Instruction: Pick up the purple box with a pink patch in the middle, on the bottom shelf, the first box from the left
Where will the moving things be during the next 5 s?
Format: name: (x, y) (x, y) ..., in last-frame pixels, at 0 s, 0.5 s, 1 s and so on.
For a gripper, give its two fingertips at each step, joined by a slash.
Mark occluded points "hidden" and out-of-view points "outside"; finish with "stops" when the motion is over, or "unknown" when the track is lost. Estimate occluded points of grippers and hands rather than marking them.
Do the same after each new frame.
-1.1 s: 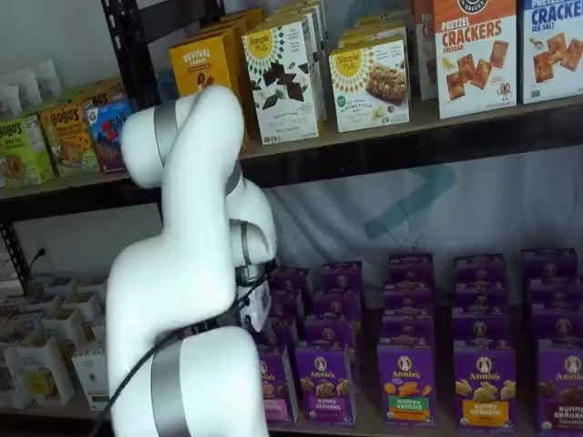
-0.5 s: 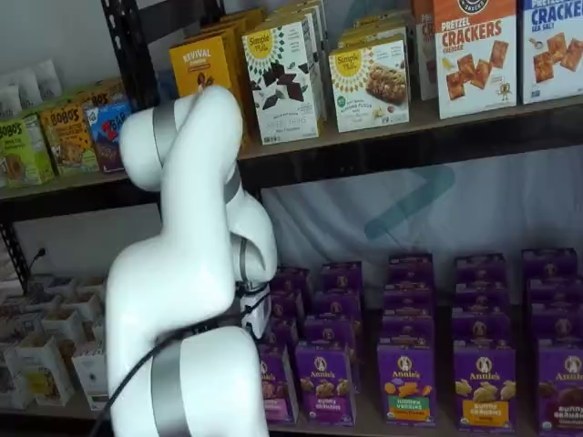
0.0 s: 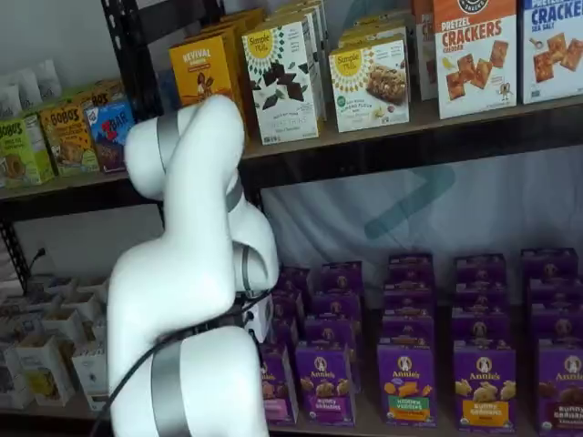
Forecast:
gripper: (259, 364)/(269, 334) (263, 368)/(272, 338) (267, 369)/(276, 340) (269, 372)/(277, 343) (271, 377)/(279, 348) (270, 382)/(278, 353) (270, 381)/(277, 360) (270, 380)/(276, 361) (271, 378)/(275, 365) stops

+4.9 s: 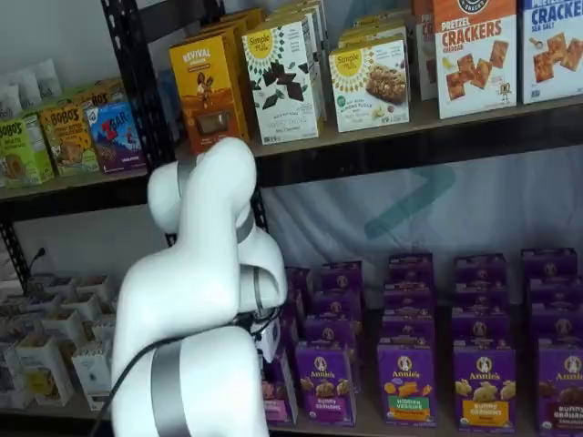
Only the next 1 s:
purple box with pink patch: (269, 384) (267, 391) (269, 400)

